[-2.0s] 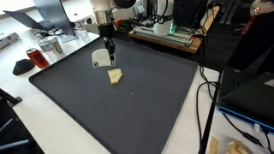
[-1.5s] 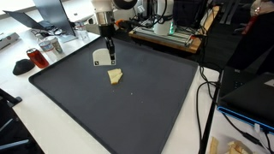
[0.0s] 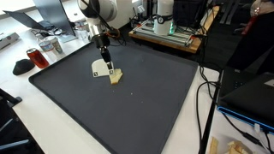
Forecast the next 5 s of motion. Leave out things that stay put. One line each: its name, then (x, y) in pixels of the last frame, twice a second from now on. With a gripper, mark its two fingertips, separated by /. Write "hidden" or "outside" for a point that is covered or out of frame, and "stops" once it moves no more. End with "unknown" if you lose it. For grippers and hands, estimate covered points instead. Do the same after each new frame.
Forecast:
white dough scraper: (103, 68) (101, 67) (102, 63) (103, 59) (108, 55) (111, 55) (113, 60) (113, 66) (113, 70) stops
gripper: (112, 69)/(111, 69) (110, 68)/(110, 68) (109, 65)/(109, 65) (111, 59)/(112, 60) (117, 55)/(117, 56) (120, 56)/(120, 56) (122, 60)/(122, 60) (122, 67)/(122, 67) (122, 69)/(122, 69) stops

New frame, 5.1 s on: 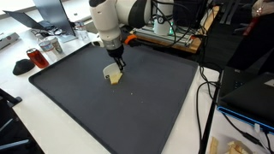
white dough scraper: (113, 71) (108, 66) (103, 56) (104, 54) (105, 56) (106, 61) (108, 67) (108, 71) (108, 73) (107, 73) (102, 70)
gripper: (121, 69)/(121, 69) (117, 65)/(117, 66) (112, 57)/(112, 57) (113, 54)/(113, 55) (115, 56)/(115, 56) (114, 61)/(114, 61) (116, 65)/(117, 66) (115, 68)/(115, 69) (114, 70)/(114, 71) (115, 71)/(115, 71) (110, 68)/(110, 69)

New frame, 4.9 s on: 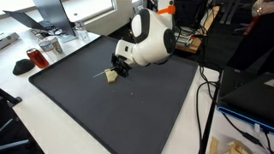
white dough scraper: (104, 72) (95, 66) (91, 65) (94, 67) (94, 67) (92, 68) (90, 69) (91, 69) (93, 68) (97, 64) (101, 60)
gripper: (112, 69)/(112, 70) (103, 66)/(103, 66) (101, 65)/(101, 65) (106, 66)/(106, 67) (103, 66)/(104, 66) (102, 67)/(102, 67) (99, 69)/(99, 69) (100, 70)/(100, 71) (101, 70)/(100, 70) (104, 67)/(104, 67) (109, 64)/(108, 64)

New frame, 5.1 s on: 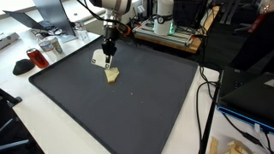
white dough scraper: (102, 59) (103, 56) (104, 55) (112, 57) (109, 55) (104, 51) (106, 52) (107, 58) (107, 63) (109, 67) (109, 68)
gripper: (109, 63)/(109, 63) (111, 62)/(110, 62) (110, 58)/(110, 58) (121, 60)/(121, 60) (116, 56)/(116, 57) (110, 51)/(111, 51) (113, 50)/(114, 50) (113, 56)/(113, 56) (113, 61)/(114, 61) (116, 64)/(116, 64) (116, 64)/(116, 64)

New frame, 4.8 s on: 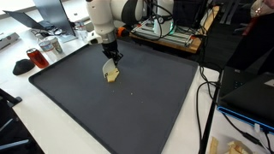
white dough scraper: (110, 68) (109, 69) (109, 69) (108, 69) (107, 70) (107, 71) stops

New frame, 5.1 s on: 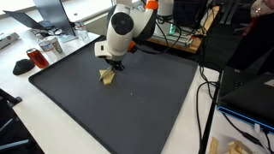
white dough scraper: (106, 73) (103, 72) (101, 68) (95, 63) (90, 58) (87, 59) (87, 63) (89, 67) (92, 72) (95, 77) (94, 76)
gripper: (112, 68)/(113, 68) (109, 67)/(109, 67) (107, 64)/(108, 65) (109, 60)/(109, 60) (99, 58)/(99, 58) (96, 60)/(96, 60) (97, 64)/(98, 64) (97, 65)/(97, 65) (100, 69)/(101, 69) (102, 73)/(103, 73) (101, 71)/(101, 72)

